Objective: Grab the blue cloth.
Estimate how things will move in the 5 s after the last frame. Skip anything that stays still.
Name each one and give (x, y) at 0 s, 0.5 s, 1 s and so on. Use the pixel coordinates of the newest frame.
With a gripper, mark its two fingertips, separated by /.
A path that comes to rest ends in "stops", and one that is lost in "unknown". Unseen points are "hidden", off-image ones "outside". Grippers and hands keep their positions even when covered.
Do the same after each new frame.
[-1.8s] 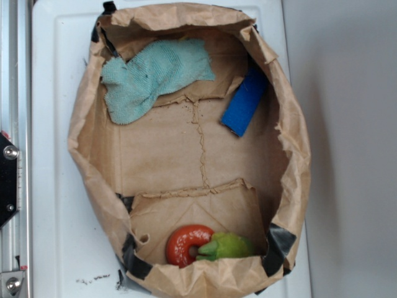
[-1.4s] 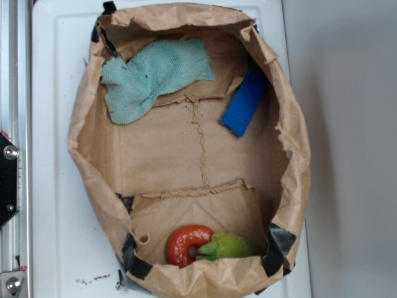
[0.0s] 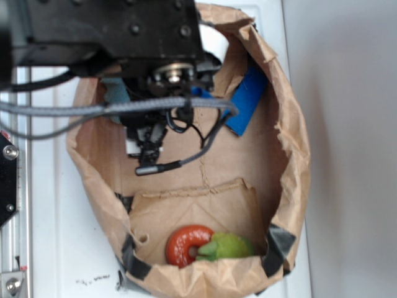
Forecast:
light blue cloth: (153, 76) (153, 76) (153, 76) (155, 79) (157, 82) (156, 84) (153, 85) (151, 86) (151, 86) (153, 87) (155, 87)
black robot gripper: (147, 149)/(161, 83) (150, 145)/(163, 78) (156, 142)/(169, 77) (164, 133)/(173, 86) (172, 123)/(177, 96) (167, 117)/(172, 95) (155, 112)/(160, 89) (148, 111)/(154, 84) (153, 124)/(163, 73) (158, 130)/(170, 69) (164, 130)/(175, 75)

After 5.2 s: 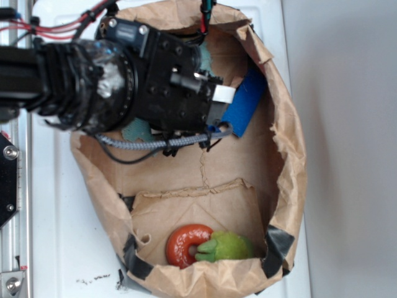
black robot gripper: (166, 129)/(177, 78) (167, 120)/(172, 96) (169, 116)/(173, 96) (159, 93)/(164, 66) (155, 86)/(163, 47) (137, 118)/(151, 56) (138, 126)/(152, 63) (144, 129)/(155, 72) (145, 122)/(151, 87) (145, 119)/(149, 97) (145, 115)/(150, 96)

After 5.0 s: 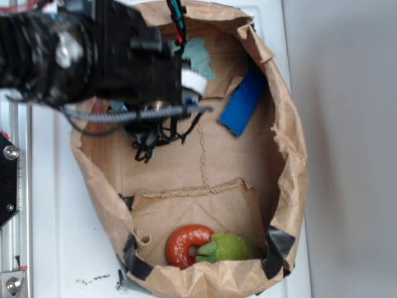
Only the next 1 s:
light blue cloth: (153, 84) (152, 78) (149, 113)
black robot gripper: (145, 115)/(150, 96) (133, 94)/(138, 73) (141, 129)/(146, 105)

